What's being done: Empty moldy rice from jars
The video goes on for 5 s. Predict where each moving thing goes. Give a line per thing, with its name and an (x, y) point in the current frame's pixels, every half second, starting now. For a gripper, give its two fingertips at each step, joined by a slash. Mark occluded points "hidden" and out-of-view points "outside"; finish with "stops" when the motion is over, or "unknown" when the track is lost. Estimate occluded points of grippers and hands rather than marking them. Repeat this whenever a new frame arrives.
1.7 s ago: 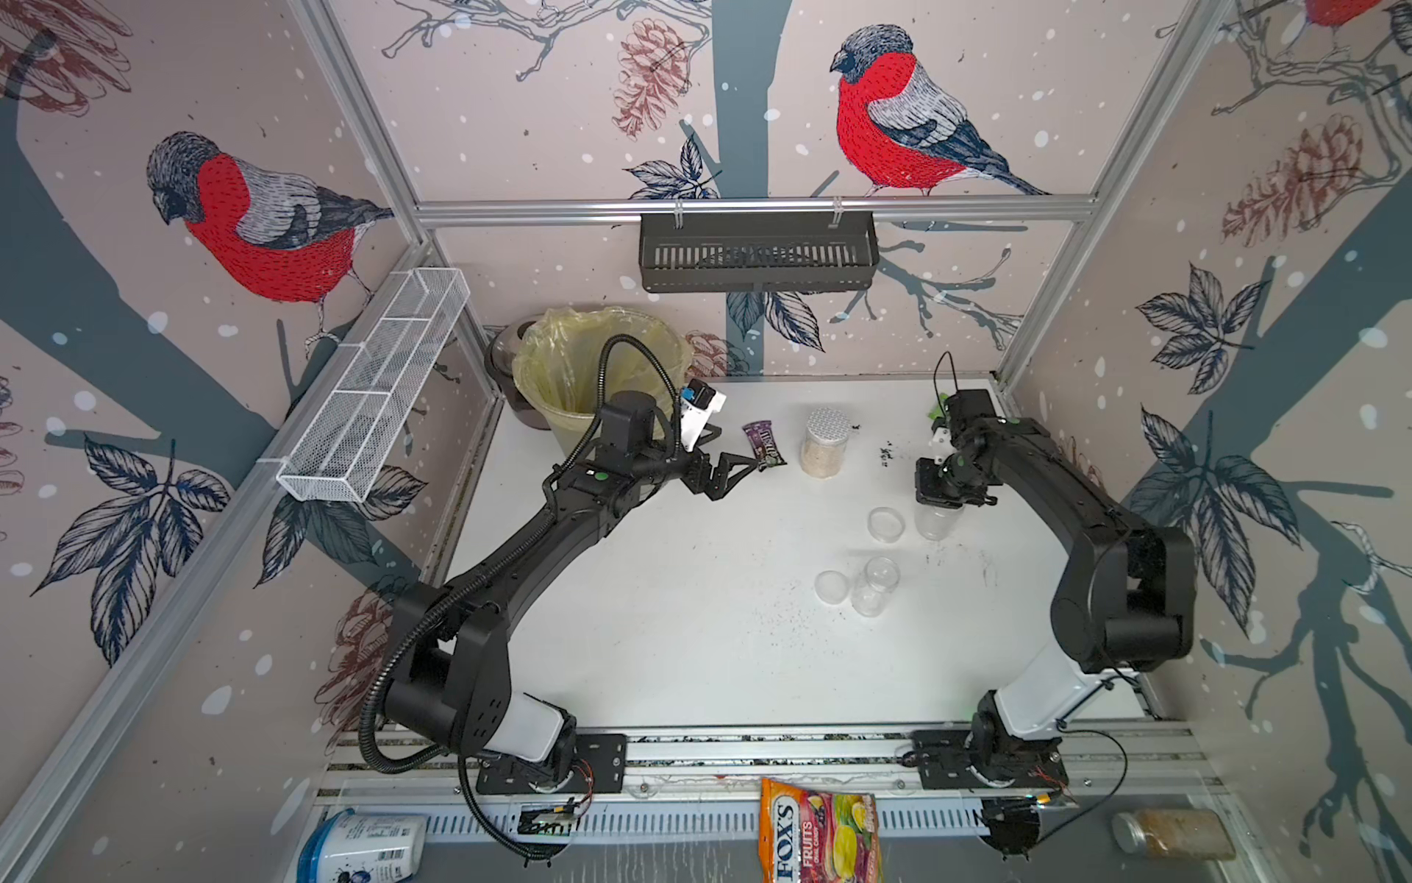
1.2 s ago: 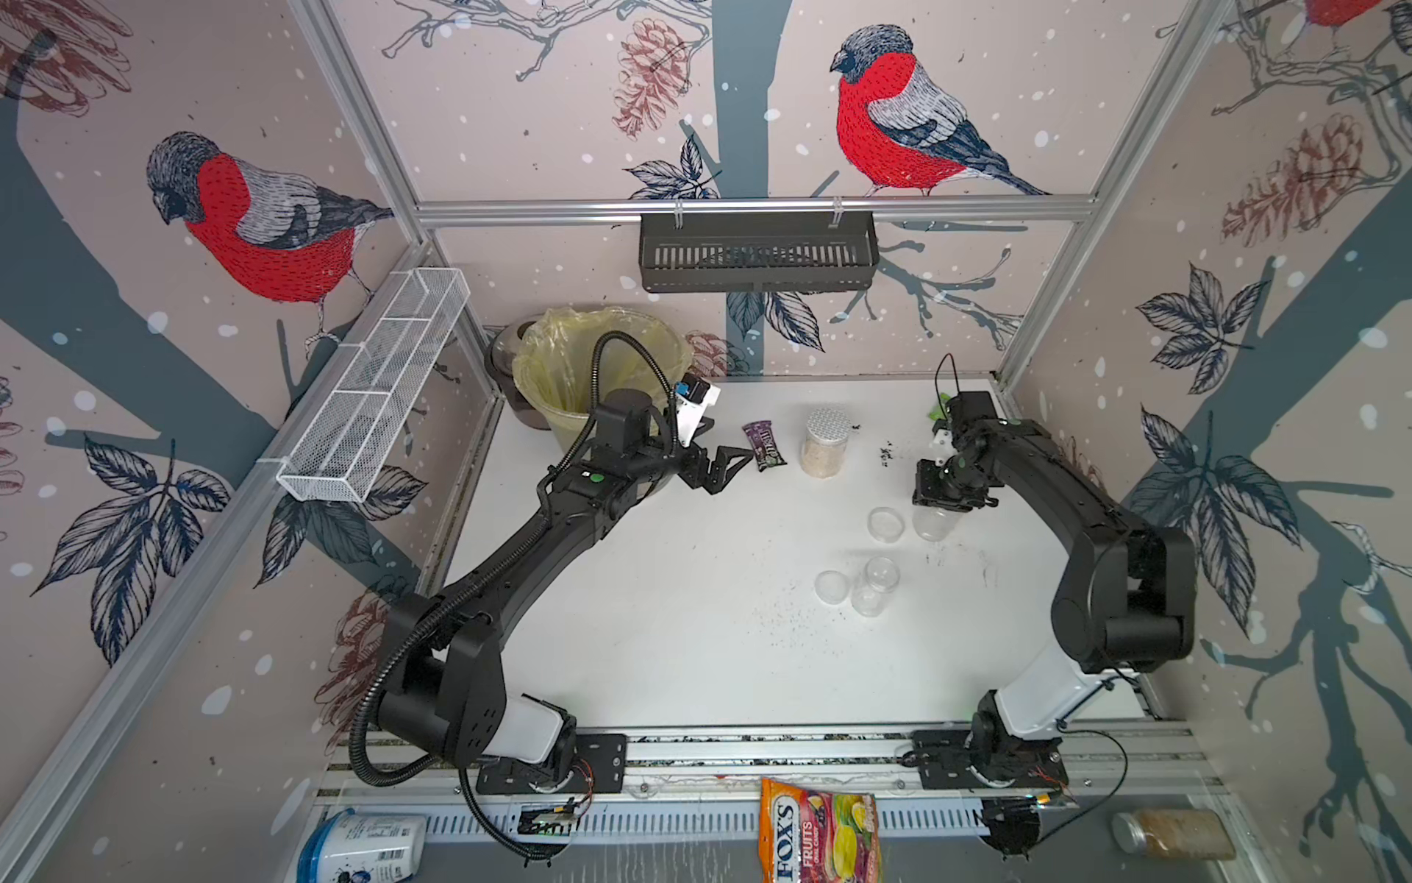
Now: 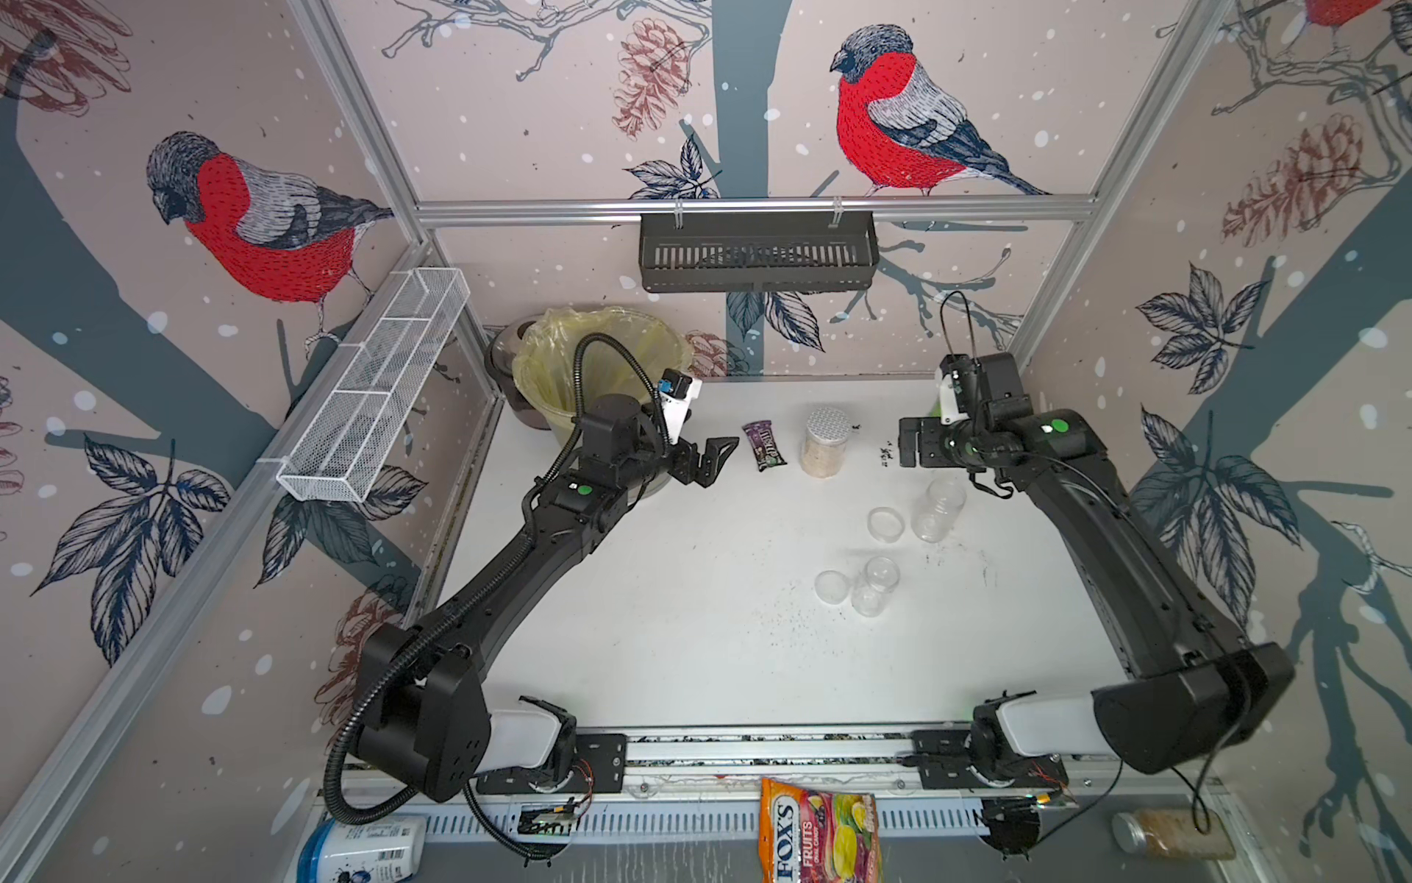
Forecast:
clear jar with rice: (823, 444) (823, 444) (823, 444) (823, 444) (823, 444) (822, 441) (819, 434) (812, 439) (795, 464) (786, 477) (784, 477)
patterned white jar lid: (827, 424) (827, 424) (827, 424) (827, 424) (827, 424) (826, 421) (823, 414) (821, 418) (809, 442) (802, 453) (799, 453)
robot's left gripper: (692, 413)/(737, 440) (672, 404)/(723, 420) (661, 416)/(714, 434) (663, 423)/(715, 442) (667, 428)/(717, 448) (661, 427)/(712, 447) (660, 432)/(711, 453) (707, 458)/(745, 496) (757, 467)/(788, 514) stops
robot's right gripper: (901, 442)/(964, 442) (857, 423)/(913, 421) (813, 430)/(864, 426) (807, 433)/(857, 428) (803, 432)/(849, 427) (803, 433)/(844, 428) (801, 421)/(842, 417) (800, 417)/(841, 415) (789, 447)/(826, 445) (777, 459)/(813, 456) (775, 457)/(810, 455)

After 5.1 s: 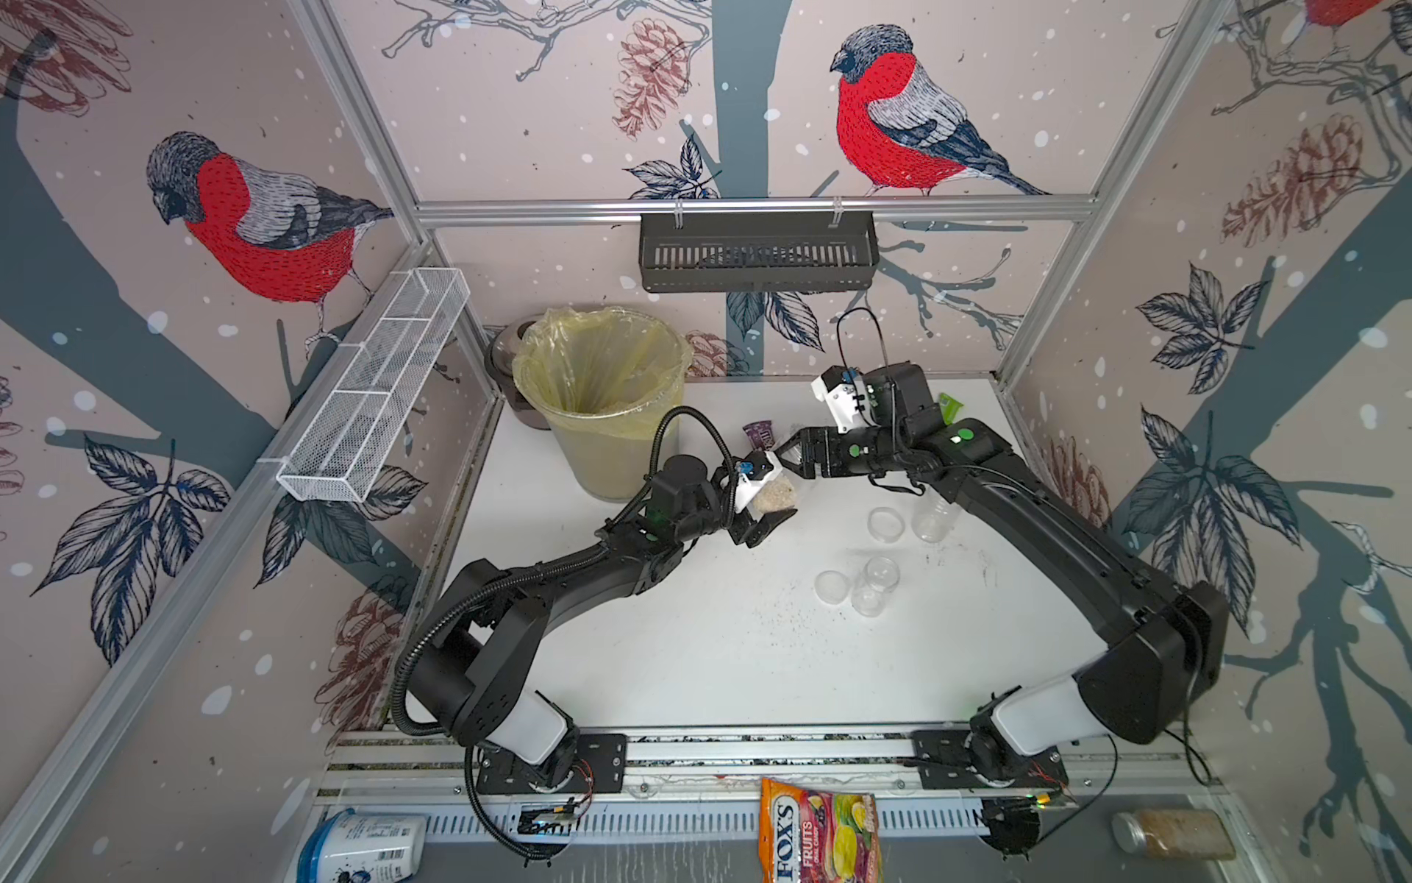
clear jar with rice: (783, 477) (781, 477) (777, 472) (773, 472) (772, 479) (770, 486) (768, 488) stops
robot's left gripper: (769, 468)/(794, 509) (768, 471)/(790, 506) (763, 470)/(786, 505) (747, 465)/(772, 501) (739, 472)/(764, 508) (736, 475)/(761, 511) (736, 473)/(761, 509) (736, 474)/(761, 509) (733, 477)/(759, 512) stops
robot's right gripper: (775, 457)/(810, 455) (774, 458)/(810, 457) (786, 441)/(828, 444) (810, 419)/(848, 434) (791, 447)/(829, 467) (778, 455)/(817, 473) (773, 458)/(810, 475) (776, 459)/(808, 474) (768, 464)/(800, 469) (776, 475)/(798, 462) (777, 486)/(790, 461)

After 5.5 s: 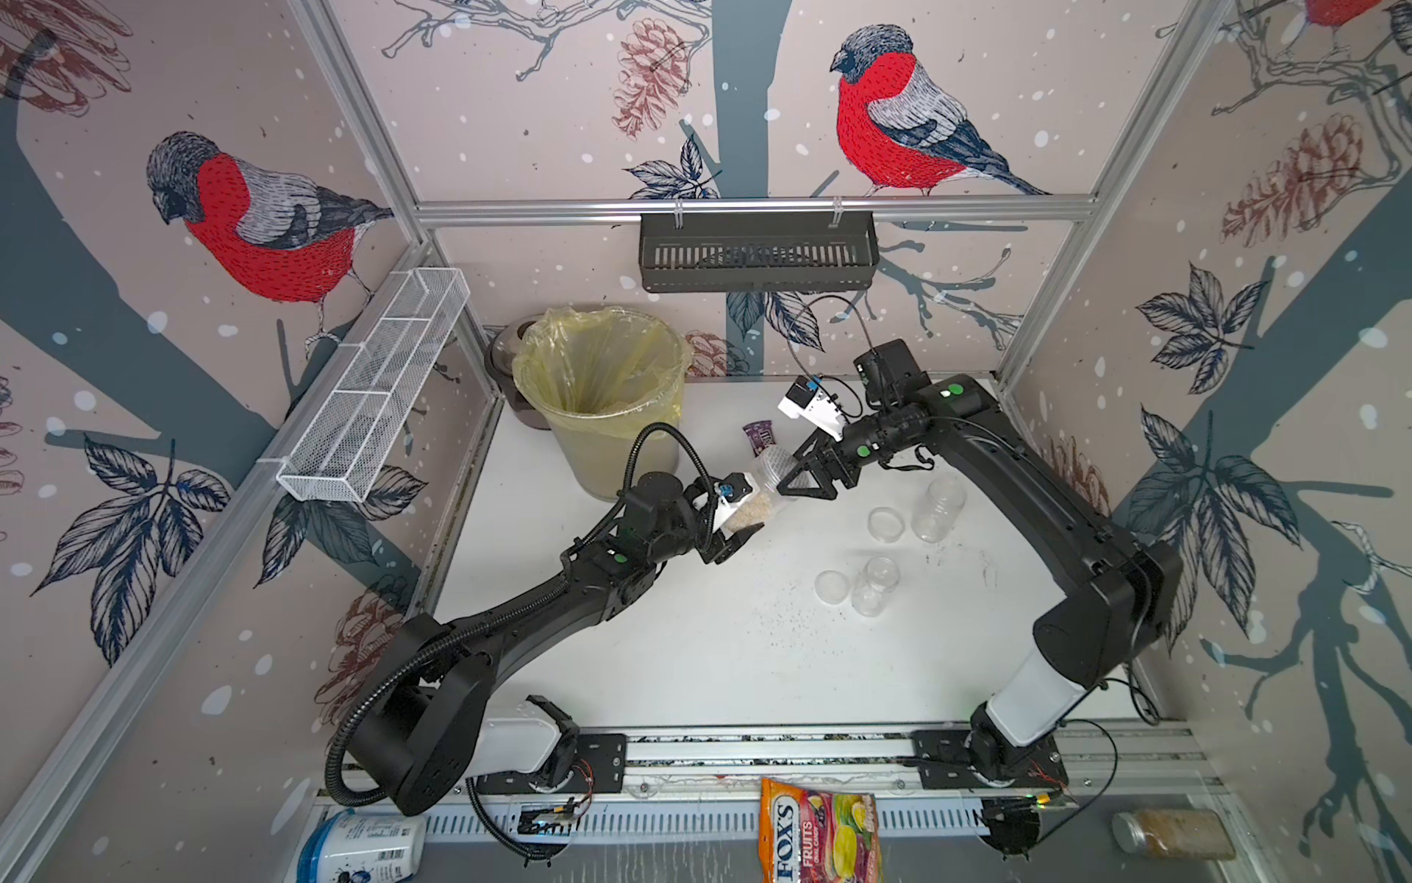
robot's right gripper: (780, 490)/(793, 462) (773, 490)/(786, 456) (798, 457)/(828, 429) (808, 442)/(847, 458) (773, 454)/(817, 474) (765, 463)/(811, 480) (765, 469)/(809, 486) (768, 468)/(807, 485) (768, 465)/(807, 483) (769, 469)/(801, 477) (763, 468)/(792, 463)

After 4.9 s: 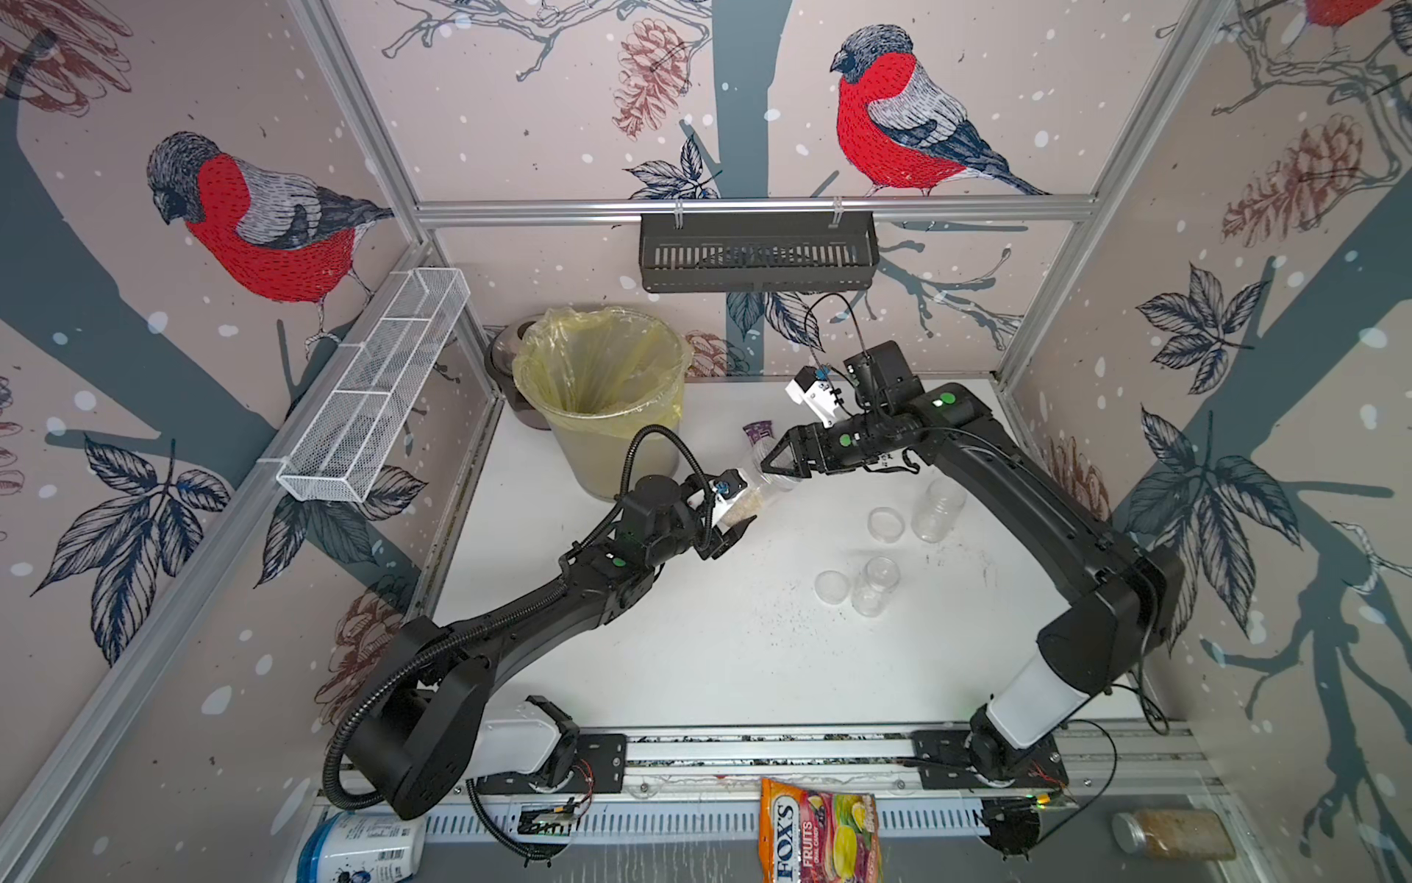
patterned white jar lid: (774, 466) (770, 459) (773, 458) (777, 457) (777, 453) (792, 422) (818, 438) (824, 456) (830, 471) stops
robot's right gripper: (763, 468)/(792, 464) (766, 468)/(793, 456) (773, 470)/(794, 451) (780, 473)/(796, 448) (781, 471)/(795, 446) (785, 440)/(806, 422) (811, 459)/(841, 456) (809, 476)/(844, 475) (812, 478)/(850, 478) (812, 480)/(859, 479) (820, 435)/(871, 435)

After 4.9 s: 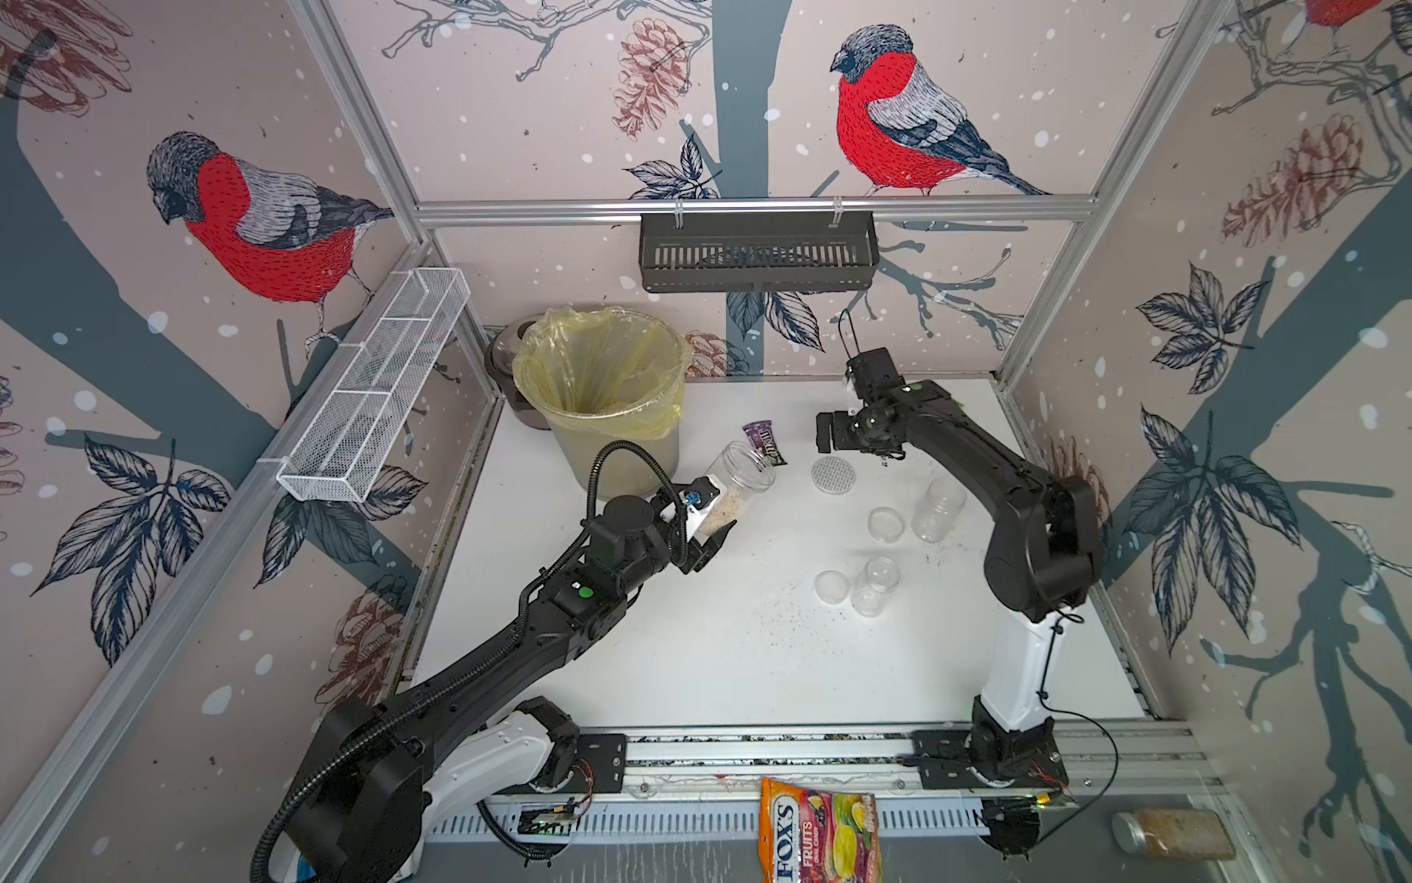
clear jar with rice: (730, 486) (727, 480) (722, 475) (723, 478) (725, 482) (726, 483) (727, 479) (735, 461) (733, 448) stops
robot's left gripper: (702, 486)/(733, 521) (701, 485)/(733, 518) (702, 477)/(736, 508) (706, 478)/(739, 510) (713, 483)/(745, 517) (715, 484)/(746, 517) (704, 483)/(741, 518) (693, 473)/(741, 513) (691, 459)/(742, 496) (686, 449)/(737, 483) (697, 446)/(742, 479)
robot's right gripper: (817, 443)/(867, 443) (804, 447)/(845, 443) (767, 490)/(795, 472) (739, 491)/(766, 471) (719, 475)/(749, 458) (715, 471)/(738, 458) (712, 467)/(732, 458) (719, 441)/(744, 444) (719, 423)/(746, 432) stops

